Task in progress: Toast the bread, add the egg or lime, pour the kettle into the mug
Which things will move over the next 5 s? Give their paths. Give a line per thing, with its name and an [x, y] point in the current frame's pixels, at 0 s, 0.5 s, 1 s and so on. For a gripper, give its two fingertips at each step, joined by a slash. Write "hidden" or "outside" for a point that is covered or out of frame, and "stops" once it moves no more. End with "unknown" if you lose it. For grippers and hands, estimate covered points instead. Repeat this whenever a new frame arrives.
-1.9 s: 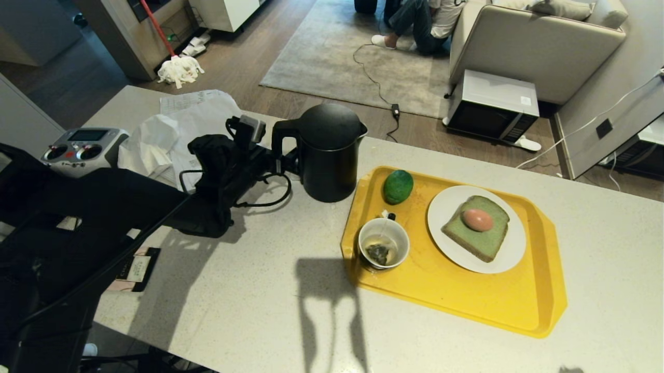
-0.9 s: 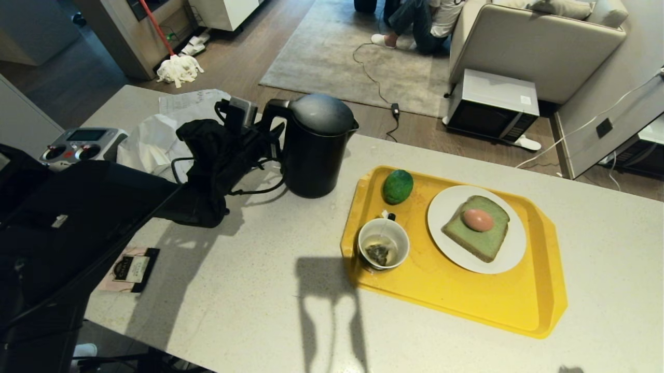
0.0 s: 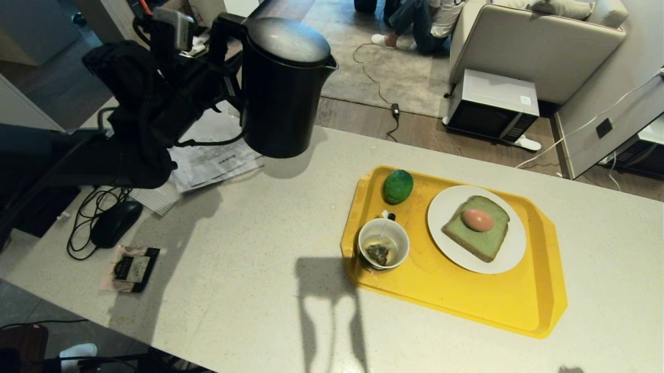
black electric kettle: [280, 84] [268, 46] [303, 55] [340, 67] [358, 92] [359, 130] [360, 167] [346, 191] [326, 208] [305, 208] [297, 192]
robot's left gripper: [252, 48]/[266, 51] outside outside outside [345, 30]/[361, 39] [351, 61]/[364, 73] [359, 101]/[370, 115] [349, 143]/[358, 158] [324, 150]/[331, 166] [306, 153]/[311, 169] [295, 135]/[300, 152]

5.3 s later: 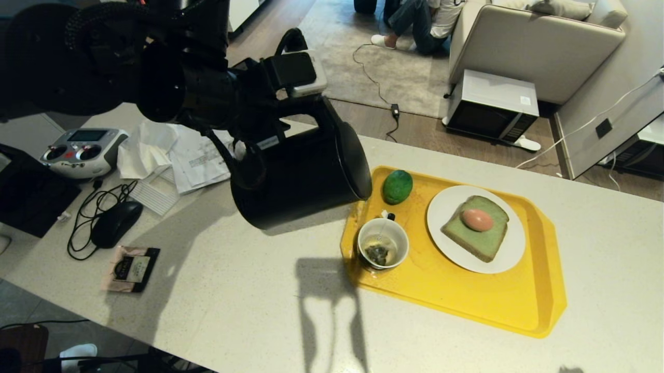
black electric kettle: [301, 171] [314, 168] [324, 167] [329, 170] [331, 176] [331, 186] [327, 191] [320, 190] [320, 187] [322, 185] [325, 178]
robot's left gripper: [304, 108]/[310, 126] [322, 100]/[328, 118] [333, 101]/[340, 119] [339, 103]/[346, 121] [342, 108]/[348, 126] [343, 126]/[349, 144] [338, 126]/[343, 144] [338, 123]/[341, 142] [337, 122]/[341, 140] [337, 121]/[341, 140] [339, 116]/[343, 135]

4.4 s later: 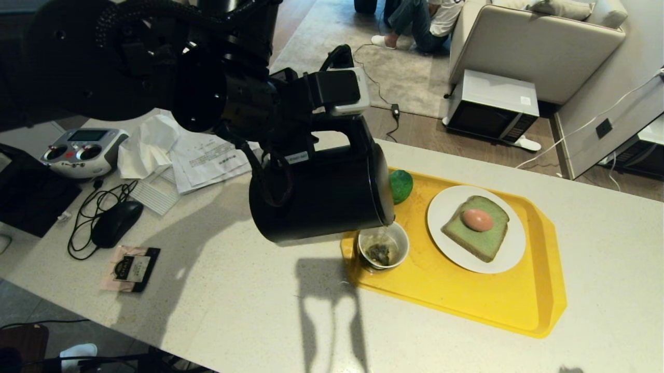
black electric kettle: [322, 187] [325, 179] [328, 172] [329, 150] [299, 88] [286, 70] [280, 60] [298, 79] [322, 109] [329, 127] [333, 139]
robot's left gripper: [337, 121]/[341, 140] [339, 119]/[343, 138] [339, 107]/[345, 126] [336, 86]/[344, 105] [287, 19]/[300, 36] outside outside/[257, 3] [263, 39]/[278, 43] [295, 73]/[308, 76] [316, 101]/[328, 105] [310, 109]/[320, 113]

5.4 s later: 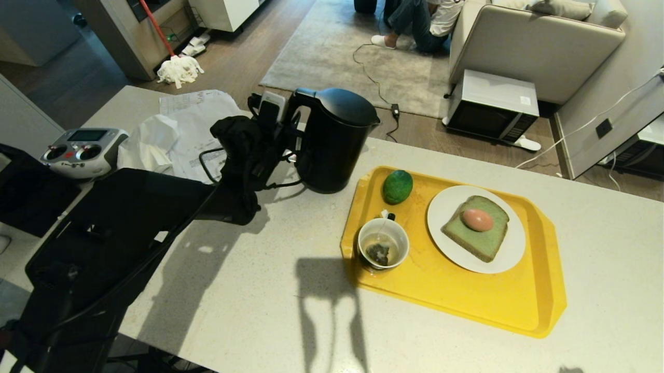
robot's left gripper: [310, 108]/[320, 112] [310, 111]/[320, 115] [301, 115]/[328, 126] [293, 124]/[329, 141] [288, 130]/[307, 139] [291, 90]/[292, 90] [311, 57]/[312, 58] [340, 94]/[341, 95] [348, 117]/[349, 117] [354, 125]/[355, 125] [347, 98]/[348, 98]

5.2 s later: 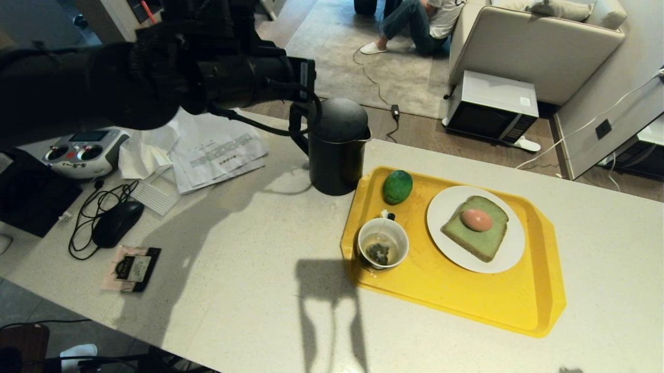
robot's left gripper: [339, 77]/[340, 77] [343, 83]/[344, 84] [202, 115]/[203, 115] [6, 225]/[8, 226] outside outside outside stops

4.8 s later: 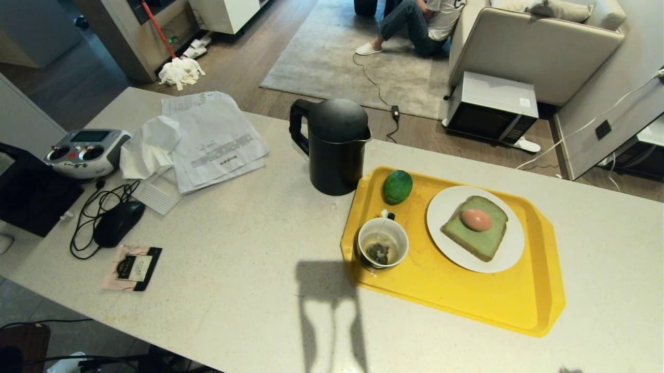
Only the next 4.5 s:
black electric kettle: [334, 144] [327, 145] [314, 146] [267, 153] stops

